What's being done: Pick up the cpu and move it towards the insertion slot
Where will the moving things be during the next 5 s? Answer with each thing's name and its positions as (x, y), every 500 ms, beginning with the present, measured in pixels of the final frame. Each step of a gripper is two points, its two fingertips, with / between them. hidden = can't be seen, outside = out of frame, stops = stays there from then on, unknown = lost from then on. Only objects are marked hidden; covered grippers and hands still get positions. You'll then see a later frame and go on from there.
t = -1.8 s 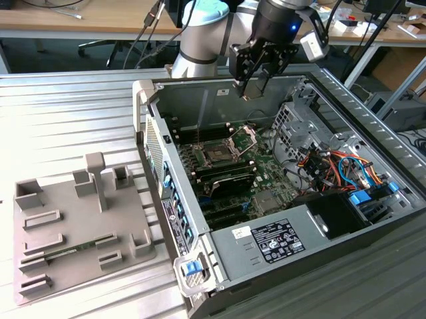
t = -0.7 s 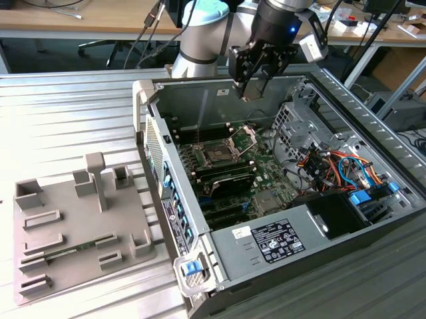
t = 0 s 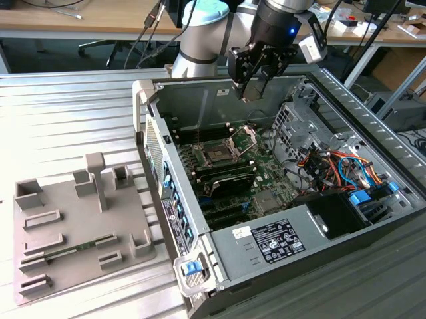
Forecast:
square cpu chip: (251, 97) (251, 98) (251, 99) (250, 99) (250, 101) (249, 102) (249, 103) stops
gripper: (257, 97)/(239, 101) (257, 97)/(239, 102) (256, 98)/(239, 102) (256, 99)/(239, 103) (256, 100)/(238, 104) (255, 101)/(238, 105) (255, 102)/(238, 106) (255, 103)/(237, 107) stops

